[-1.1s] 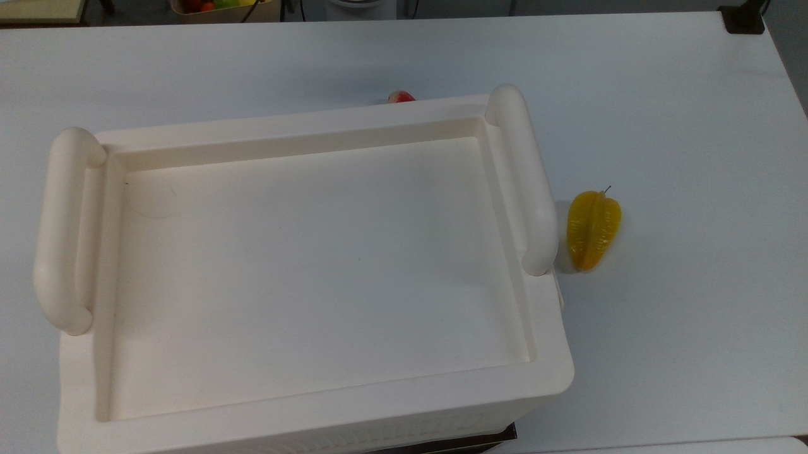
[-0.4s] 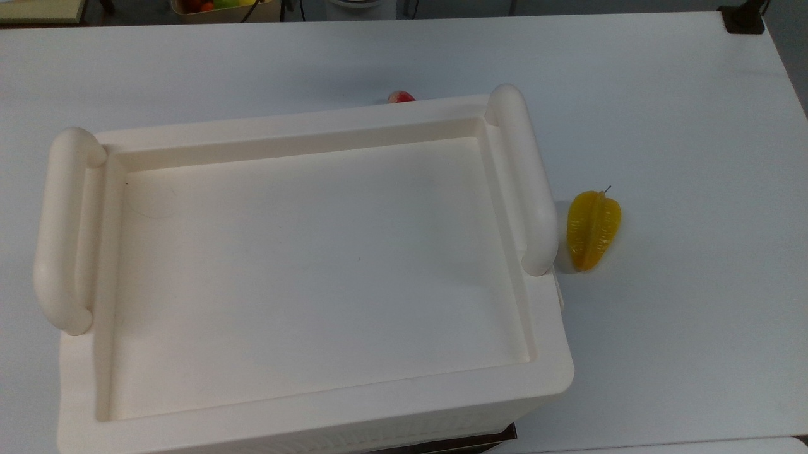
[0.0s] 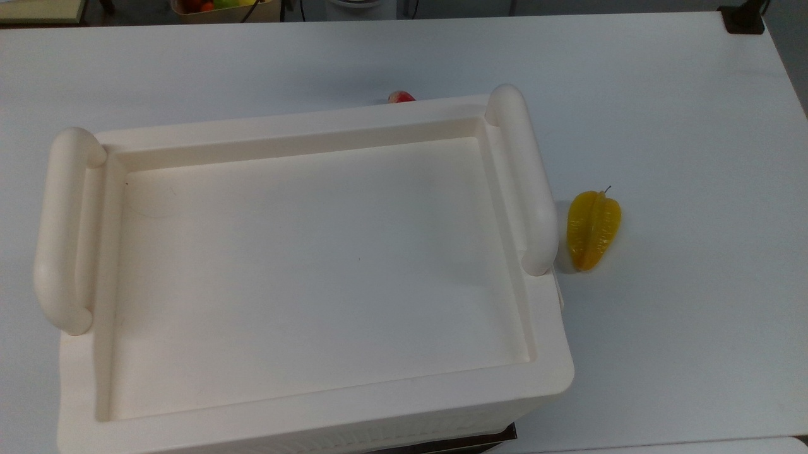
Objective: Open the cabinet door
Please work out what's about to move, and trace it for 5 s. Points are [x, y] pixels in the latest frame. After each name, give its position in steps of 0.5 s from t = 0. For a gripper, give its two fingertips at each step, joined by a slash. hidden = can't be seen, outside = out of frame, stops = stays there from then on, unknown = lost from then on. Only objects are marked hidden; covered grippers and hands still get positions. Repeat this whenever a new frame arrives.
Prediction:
black two-finger gripper: outside outside outside outside outside outside [245, 48]/[320, 53] [303, 100]/[387, 98] [352, 138]/[433, 131] [381, 161]/[452, 154] [396, 164]/[454, 158]

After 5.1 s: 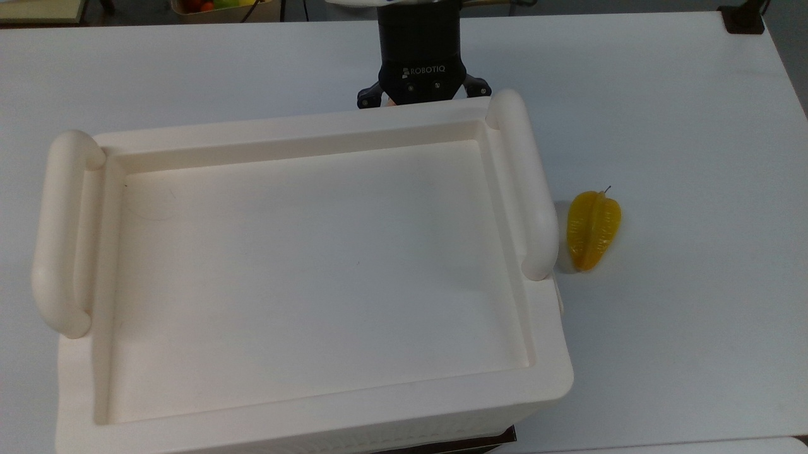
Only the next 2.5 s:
cream cabinet door: hidden hidden [293, 141] [257, 119] [241, 106] [227, 99]
cream cabinet with two top handles: [304, 279] [302, 278] [291, 280] [273, 285] stops
black two-finger gripper: [400, 164]/[454, 159] [396, 152]/[443, 148] [362, 105]/[395, 102] [259, 59]/[337, 51] [206, 11]/[276, 9] outside

